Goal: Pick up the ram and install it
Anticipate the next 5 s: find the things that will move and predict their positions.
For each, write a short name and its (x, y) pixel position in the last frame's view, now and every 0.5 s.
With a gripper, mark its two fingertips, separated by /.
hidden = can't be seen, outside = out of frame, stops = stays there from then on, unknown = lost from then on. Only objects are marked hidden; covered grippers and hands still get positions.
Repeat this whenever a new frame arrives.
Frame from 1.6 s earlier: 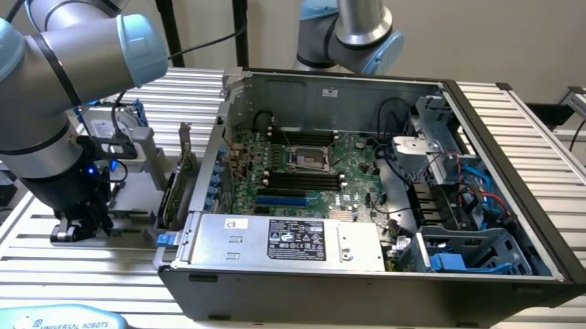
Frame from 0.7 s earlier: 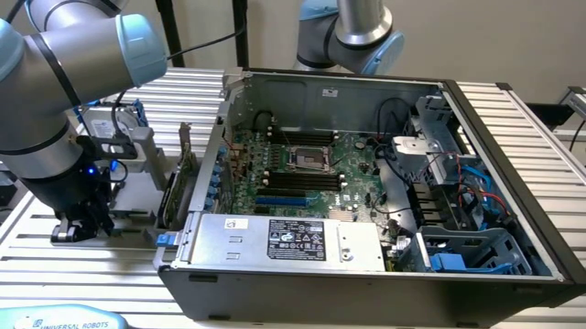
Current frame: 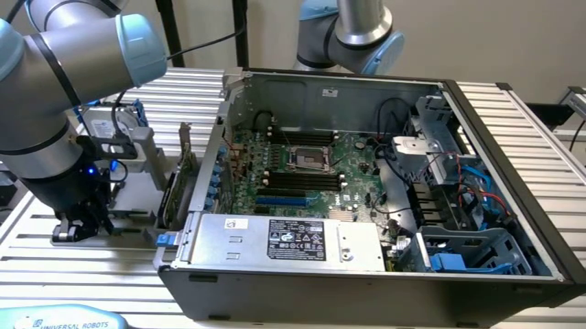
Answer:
green RAM stick: (102, 235) (102, 235) (101, 234) (99, 232) (98, 230) (96, 228) (91, 220) (87, 213) (82, 205) (77, 197) (72, 186)
gripper: (105, 231)/(104, 233) (105, 231)/(104, 233) (105, 231)/(104, 233) (104, 230)/(103, 232) (102, 227)/(101, 229) (99, 223)/(98, 225) (95, 217)/(94, 220) (90, 211)/(89, 213) (84, 202)/(83, 204) (78, 192)/(77, 194) (75, 182)/(74, 184)

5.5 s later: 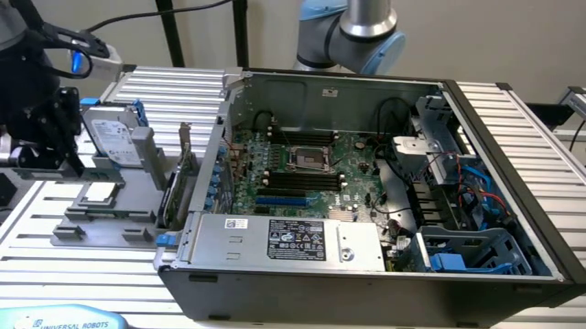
green RAM stick: (70, 175) (76, 164) (87, 155) (104, 150) (122, 148) (139, 146) (159, 145) (178, 143) (197, 143) (216, 142) (236, 139)
gripper: (76, 170)/(75, 172) (83, 159)/(82, 161) (97, 150)/(96, 153) (114, 146)/(113, 148) (132, 143)/(132, 145) (151, 141)/(151, 143) (170, 139)/(170, 142) (190, 139)/(190, 141) (209, 138)/(209, 141) (228, 138)/(228, 140) (247, 136)/(247, 138)

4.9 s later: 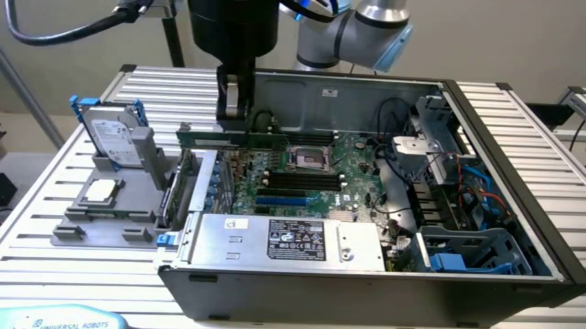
green RAM stick: (232, 141) (254, 134) (271, 128) (280, 120) (287, 114) (293, 112) (299, 111) stops
gripper: (243, 136)/(243, 138) (264, 132)/(264, 134) (280, 124)/(280, 126) (288, 117)/(288, 119) (295, 111)/(295, 112) (300, 107)/(300, 109) (306, 108)/(306, 110) stops

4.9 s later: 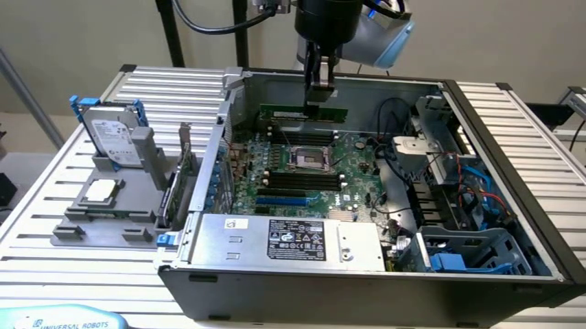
green RAM stick: (303, 113) (303, 114) (303, 115) (305, 119) (307, 123) (307, 128) (307, 132) (308, 136) (308, 139) (309, 143) (309, 147)
gripper: (310, 110)/(310, 112) (310, 110)/(310, 112) (310, 112)/(310, 113) (311, 117)/(311, 118) (313, 121)/(313, 123) (313, 126)/(314, 127) (314, 130)/(314, 132) (314, 134)/(314, 136) (314, 138)/(314, 140) (314, 142)/(314, 143) (315, 145)/(315, 146)

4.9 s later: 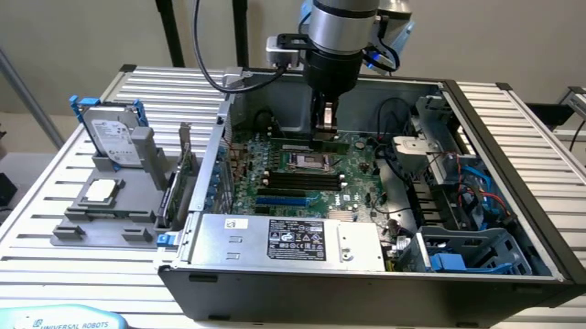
green RAM stick: (309, 146) (309, 150) (309, 154) (309, 158) (309, 162) (309, 166) (307, 169) (306, 171) stops
gripper: (315, 144)/(315, 146) (316, 148)/(316, 149) (316, 152)/(316, 153) (315, 156)/(315, 157) (315, 160)/(315, 162) (314, 164)/(314, 165) (312, 167)/(312, 169) stops

